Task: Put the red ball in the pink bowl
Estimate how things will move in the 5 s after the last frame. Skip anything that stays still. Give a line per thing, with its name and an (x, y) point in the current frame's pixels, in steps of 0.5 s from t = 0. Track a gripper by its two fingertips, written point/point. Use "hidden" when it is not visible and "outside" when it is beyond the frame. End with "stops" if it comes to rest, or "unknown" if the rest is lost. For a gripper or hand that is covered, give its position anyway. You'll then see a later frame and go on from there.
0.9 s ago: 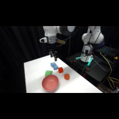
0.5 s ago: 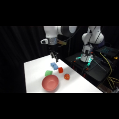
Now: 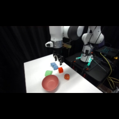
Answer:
red speckled ball: (67, 77) (67, 77) (67, 77) (67, 77) (66, 76) (65, 76) (64, 74) (62, 70) (59, 67) (53, 66) (48, 71)
gripper: (56, 61)/(61, 65) (60, 65)/(65, 69) (65, 68)/(70, 73) (66, 71)/(71, 76) (68, 74)/(74, 79) (65, 73)/(70, 78) (65, 75)/(66, 76) (64, 72)/(64, 72) (60, 65)/(61, 65) (55, 65)/(56, 66) (50, 70)/(50, 70)

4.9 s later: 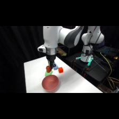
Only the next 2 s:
red speckled ball: (49, 69) (47, 75) (47, 79) (50, 80) (49, 80)
gripper: (51, 68)/(51, 69) (49, 74)/(49, 75) (49, 78)/(50, 78) (48, 73)/(51, 80) (49, 66)/(53, 74)

